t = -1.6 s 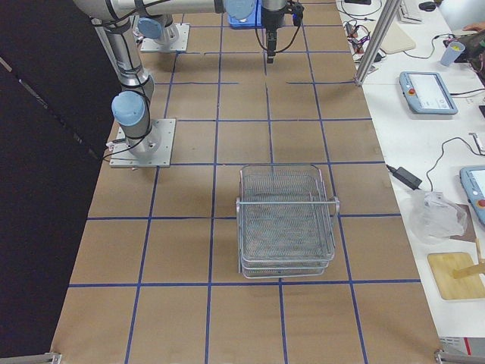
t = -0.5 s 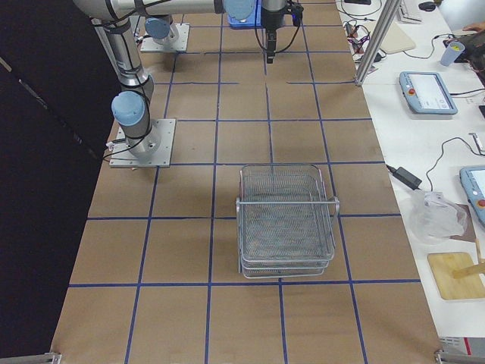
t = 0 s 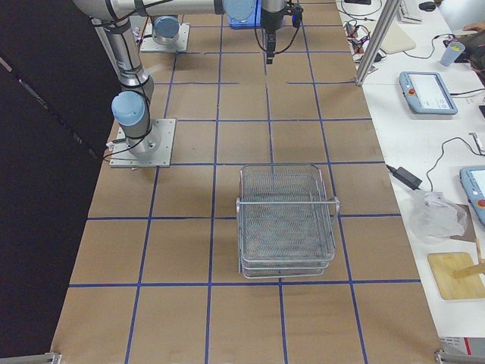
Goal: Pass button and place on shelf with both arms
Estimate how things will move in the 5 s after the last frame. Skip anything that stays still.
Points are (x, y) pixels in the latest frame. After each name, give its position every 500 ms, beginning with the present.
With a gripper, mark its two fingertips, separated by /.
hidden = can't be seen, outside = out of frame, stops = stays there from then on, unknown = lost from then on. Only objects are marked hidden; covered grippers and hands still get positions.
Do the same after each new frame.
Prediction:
robot's left gripper: outside outside/(263, 1) (272, 10)/(259, 9) (269, 14)/(257, 14) (264, 14)/(259, 14) (269, 15)/(264, 14) (275, 21)/(270, 21) (278, 35)/(272, 35) (279, 42)/(273, 41) (275, 42)/(268, 42) (264, 45)/(256, 44)
robot's right gripper: (268, 49)/(269, 64) (268, 49)/(269, 63) (268, 49)/(268, 64) (268, 49)/(268, 64) (268, 49)/(268, 64) (270, 50)/(270, 66) (269, 58)/(275, 76) (269, 43)/(281, 62) (257, 44)/(278, 55) (252, 45)/(275, 49) (252, 41)/(275, 44)

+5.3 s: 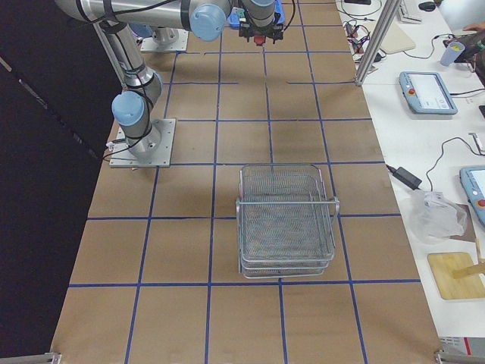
red push button: (259, 39) (258, 38) (256, 36) (255, 35) (253, 34) (251, 32) (251, 34) (258, 54) (273, 94) (287, 135) (286, 159)
robot's left gripper: (262, 45)/(254, 44) (259, 43)/(251, 42) (258, 40)/(250, 40) (257, 40)/(249, 39) (257, 39)/(249, 38) (258, 36)/(249, 36) (266, 32)/(246, 31) (271, 27)/(247, 27) (278, 20)/(258, 23) (284, 8)/(270, 15) outside/(268, 1)
robot's right gripper: (250, 39)/(273, 42) (246, 38)/(269, 41) (242, 36)/(265, 40) (240, 33)/(263, 37) (244, 33)/(258, 35) (245, 34)/(258, 35) (246, 35)/(257, 36) (251, 42)/(260, 43) (271, 83)/(280, 84) (288, 137)/(298, 140) (280, 170)/(290, 173)

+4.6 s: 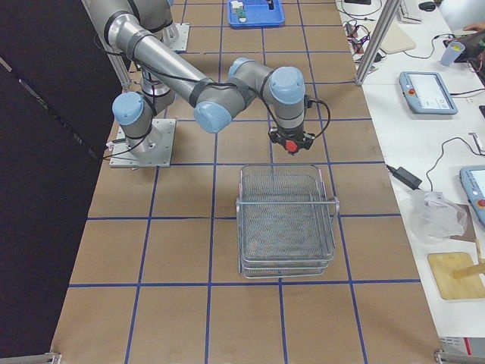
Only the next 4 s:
red push button: (291, 146) (283, 163) (277, 179) stops
robot's left gripper: (284, 3)/(271, 11) outside outside outside outside outside stops
robot's right gripper: (287, 149)/(297, 151) (276, 175)/(286, 178) (271, 181)/(282, 184) (266, 179)/(285, 185) (257, 157)/(281, 169) (257, 102)/(278, 114) (257, 62)/(274, 73) (264, 52)/(275, 66) (274, 55)/(278, 71)

